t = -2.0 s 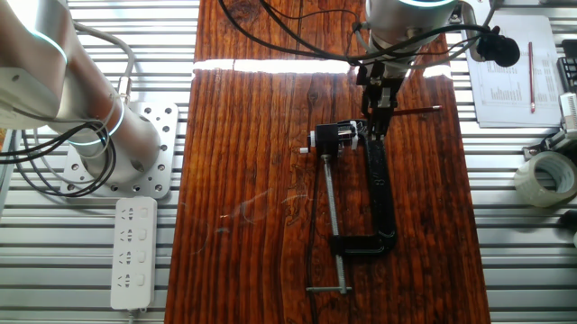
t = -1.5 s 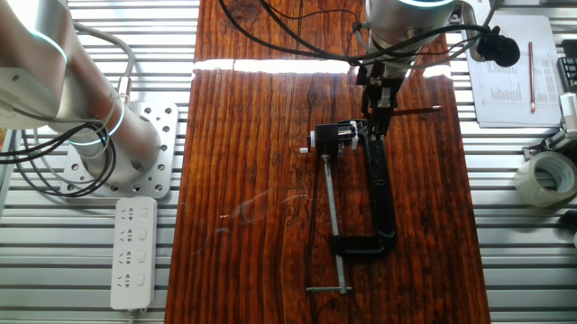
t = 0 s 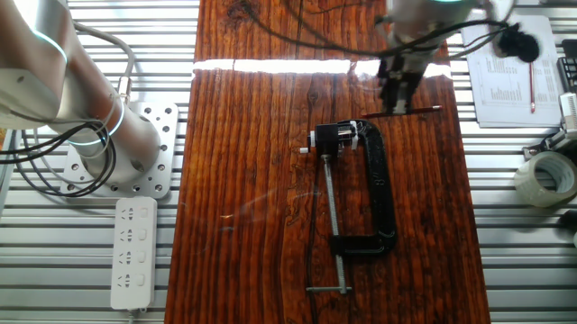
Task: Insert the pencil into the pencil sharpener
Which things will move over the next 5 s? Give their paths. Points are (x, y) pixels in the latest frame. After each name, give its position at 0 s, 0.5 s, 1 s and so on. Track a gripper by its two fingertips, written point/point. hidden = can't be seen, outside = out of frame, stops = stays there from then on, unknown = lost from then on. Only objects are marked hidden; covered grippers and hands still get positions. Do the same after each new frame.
gripper: (390, 106)/(390, 109) (401, 106)/(401, 106) (411, 104)/(411, 104) (413, 101)/(413, 101) (414, 98)/(414, 98) (407, 91)/(408, 99) (407, 95)/(407, 95) (408, 95)/(408, 95) (408, 95)/(408, 96) (403, 102)/(405, 109) (405, 105)/(406, 113)

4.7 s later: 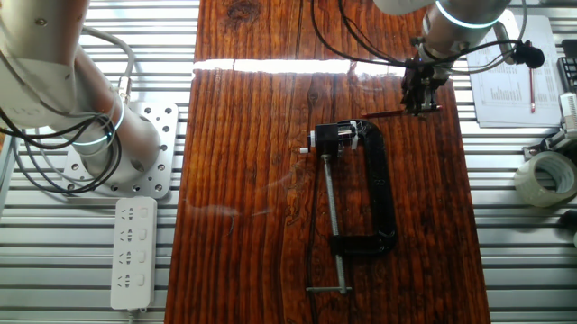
red pencil: (401, 112) (401, 112) (401, 112) (401, 112) (401, 112) (401, 112) (402, 112) (402, 112) (404, 109) (409, 117) (414, 125)
gripper: (405, 105)/(406, 113) (408, 104)/(410, 111) (407, 106)/(409, 114) (407, 108)/(408, 115) (407, 110)/(408, 111) (406, 109)/(408, 115) (406, 109)/(408, 116) (407, 111)/(407, 114) (410, 109)/(411, 112) (421, 118)/(421, 120) (425, 126)/(426, 128)

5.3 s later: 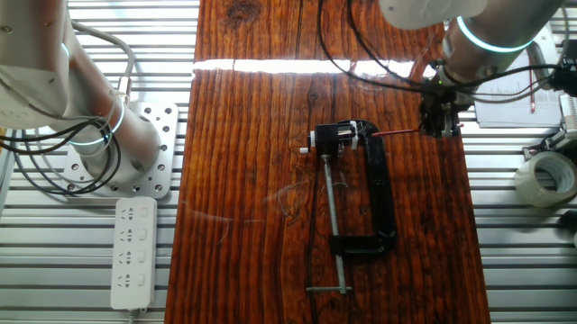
red pencil: (417, 130) (412, 128) (407, 128) (403, 129) (400, 130) (399, 130) (395, 131) (392, 131) (388, 131) (385, 131) (380, 132)
gripper: (424, 128)/(425, 130) (416, 130)/(417, 133) (414, 129)/(414, 131) (409, 129)/(409, 131) (407, 128)/(407, 131) (405, 129)/(406, 131) (402, 130)/(402, 132) (399, 130)/(399, 132) (395, 130)/(396, 133) (391, 130)/(392, 133) (386, 131)/(386, 133)

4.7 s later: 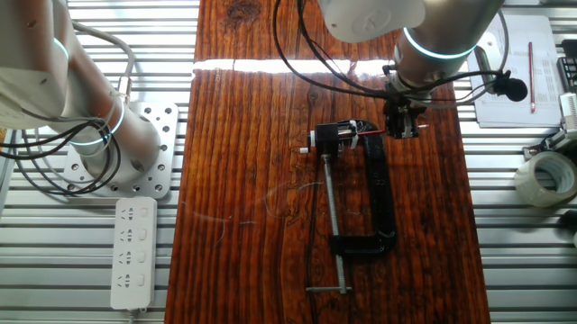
red pencil: (384, 131) (377, 132) (371, 133) stops
gripper: (389, 130)/(390, 132) (383, 131)/(384, 133) (376, 132)/(377, 134) (374, 132)/(374, 135) (374, 132)/(374, 134) (374, 132)/(374, 134) (373, 131)/(373, 134) (372, 126)/(375, 138) (390, 117)/(393, 134) (390, 113)/(392, 122) (379, 109)/(379, 109)

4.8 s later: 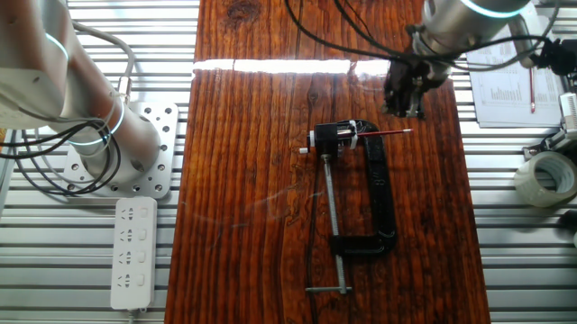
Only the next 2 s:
gripper: (384, 109)/(385, 112) (366, 107)/(366, 107) (354, 110)/(354, 110) (354, 110)/(354, 110) (353, 115)/(353, 115)

